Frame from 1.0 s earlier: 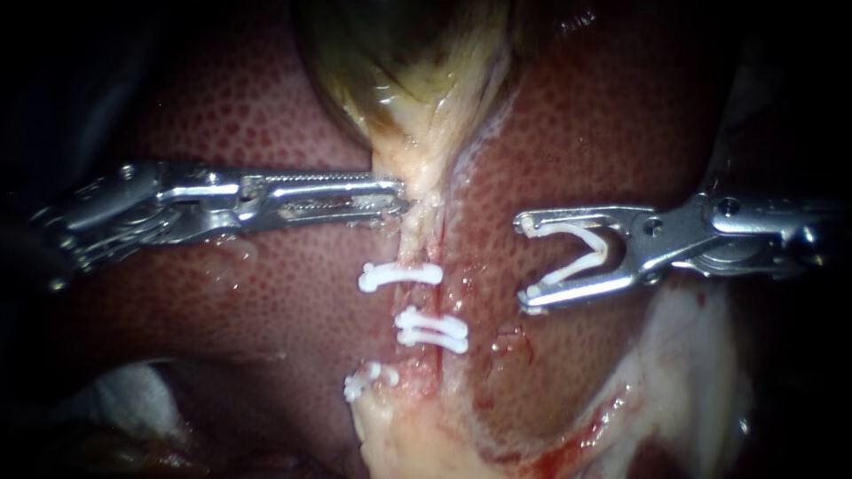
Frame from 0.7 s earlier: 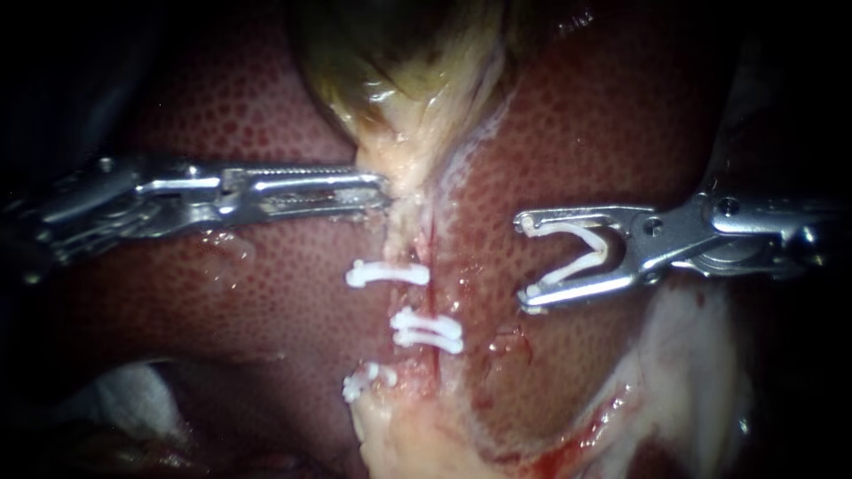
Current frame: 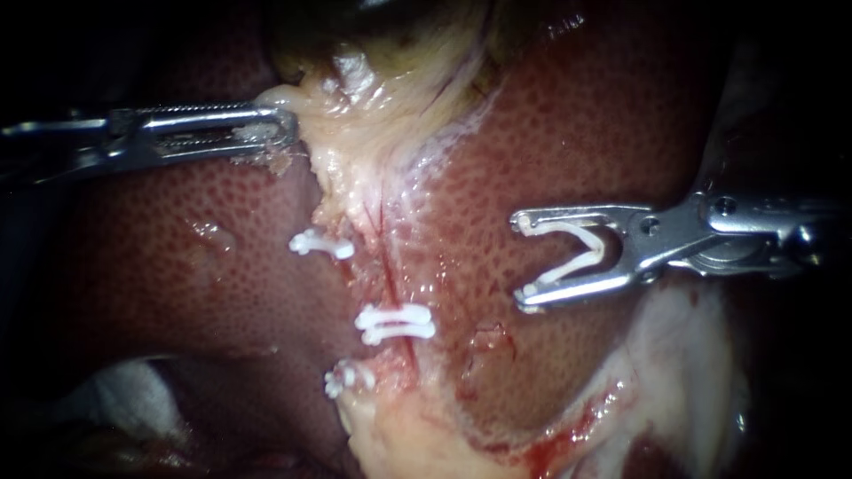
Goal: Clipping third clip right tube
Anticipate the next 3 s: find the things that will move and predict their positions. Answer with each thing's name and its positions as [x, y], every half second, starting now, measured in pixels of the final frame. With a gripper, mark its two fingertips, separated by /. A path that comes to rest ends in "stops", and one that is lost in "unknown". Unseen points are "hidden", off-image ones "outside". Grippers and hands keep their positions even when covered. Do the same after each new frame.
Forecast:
open white surgical clip: [563, 254] [507, 251] [437, 258] [407, 284] [400, 283] stops
right gripper: [513, 220]/[518, 303] [459, 218]/[461, 301] [395, 226]/[393, 295] [365, 255]/[364, 324] [361, 255]/[355, 322] [361, 253]/[352, 315] [359, 254]/[350, 313]

